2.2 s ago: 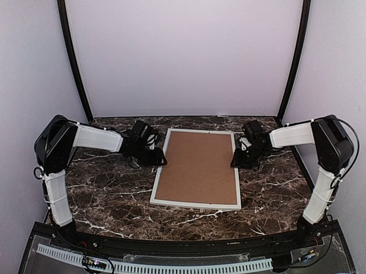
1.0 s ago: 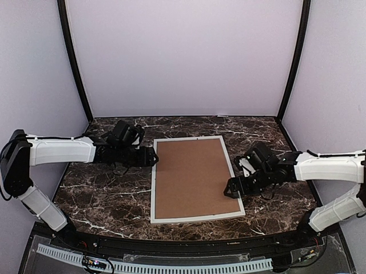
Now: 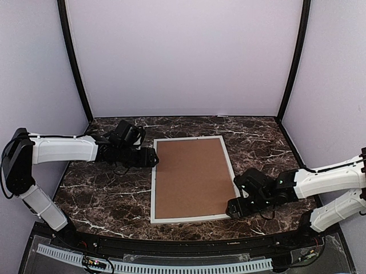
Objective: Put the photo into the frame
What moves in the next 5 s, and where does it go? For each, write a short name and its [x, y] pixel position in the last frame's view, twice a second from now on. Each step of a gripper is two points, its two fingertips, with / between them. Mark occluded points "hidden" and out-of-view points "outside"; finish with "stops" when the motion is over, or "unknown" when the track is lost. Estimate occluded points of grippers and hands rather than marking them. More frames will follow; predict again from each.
robot's left gripper: [141, 161]/[158, 161] [141, 162]/[158, 162] [142, 165]/[158, 164] [143, 166]/[158, 166] [140, 173]/[155, 174] [134, 186]/[151, 187] [137, 190]/[154, 191] [136, 190]/[153, 191] [139, 190]/[156, 190] [142, 190]/[158, 190] [134, 189]/[153, 190]
robot's right gripper: [227, 212]/[247, 207] [226, 210]/[246, 205] [226, 186]/[242, 185] [230, 176]/[237, 176] [230, 175]/[234, 176] stops

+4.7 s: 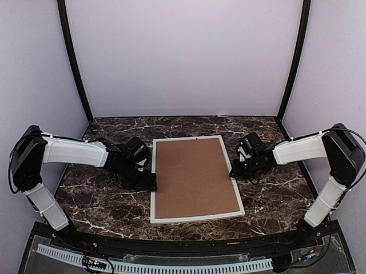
robot's left gripper: [138, 188]/[156, 189] [135, 188]/[154, 190] [136, 189]/[155, 191] [137, 190]/[156, 191] [138, 190]/[157, 191] [149, 185]/[167, 187] [135, 187]/[154, 190] [133, 187]/[152, 189] [134, 187]/[152, 189] [136, 189]/[154, 190] [138, 188]/[156, 190]

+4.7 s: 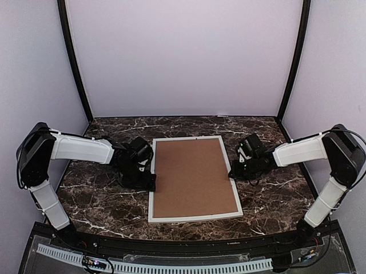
robot's left gripper: [137, 189]/[155, 190] [140, 184]/[158, 186] [136, 157]/[153, 157] [135, 164]/[152, 166] [131, 167]/[148, 168] [129, 167]/[146, 169] [131, 170]/[148, 171] [132, 171]/[149, 171] [139, 169]/[156, 170] [137, 160]/[155, 161] [138, 173]/[150, 173]

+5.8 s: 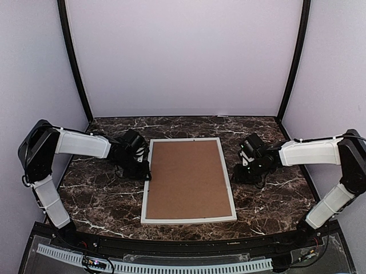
robot's right gripper: [231, 181]/[242, 182] [231, 186]/[241, 185] [228, 186]/[238, 186] [227, 187]/[236, 187] [225, 188]/[234, 188] [220, 190]/[229, 189] [218, 189]/[229, 189] [222, 185]/[233, 186] [227, 191]/[238, 191] [228, 193]/[238, 193] [227, 194]/[236, 194]

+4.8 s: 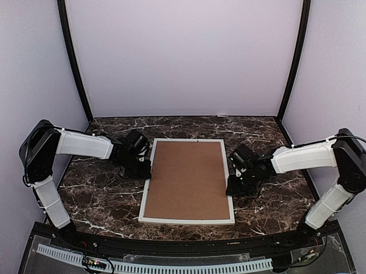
white picture frame with brown backing: [188, 182] [188, 182] [188, 182] [189, 181] [190, 180] [179, 183] [175, 184] [175, 183] [178, 180] [182, 182] [194, 188]
robot's left gripper: [147, 178]/[151, 178] [146, 177]/[150, 177] [147, 177]/[151, 177] [146, 177]/[151, 177] [140, 173]/[155, 174] [140, 148]/[155, 151] [137, 151]/[149, 156] [135, 150]/[142, 153] [136, 152]/[139, 152] [130, 168]/[132, 167] [139, 192]/[146, 192]
robot's right gripper: [227, 193]/[237, 194] [222, 190]/[232, 191] [227, 190]/[237, 190] [225, 197]/[235, 198] [232, 191]/[235, 190] [223, 181]/[225, 180] [218, 171]/[223, 168] [220, 167]/[226, 164] [224, 158]/[232, 157] [233, 175]/[245, 176] [240, 187]/[252, 189]

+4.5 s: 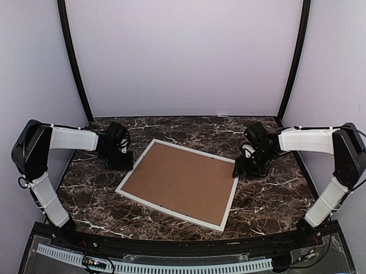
white picture frame with brown backing: [182, 183] [195, 189] stops
robot's left gripper: [131, 169]/[133, 169] [139, 194]/[146, 193] [134, 174]/[149, 173] [125, 171]/[139, 172] [127, 173]/[142, 174] [129, 174]/[143, 174] [132, 174]/[145, 175] [138, 176]/[152, 176] [134, 183]/[145, 183] [139, 185]/[144, 184] [140, 185]/[144, 184]
robot's right gripper: [233, 176]/[246, 177] [241, 187]/[252, 189] [246, 185]/[250, 185] [246, 184]/[249, 184] [246, 183]/[249, 183] [246, 183]/[249, 183] [246, 183]/[249, 183] [246, 183]/[249, 183] [245, 183]/[250, 183] [242, 181]/[253, 182] [246, 169]/[258, 170]

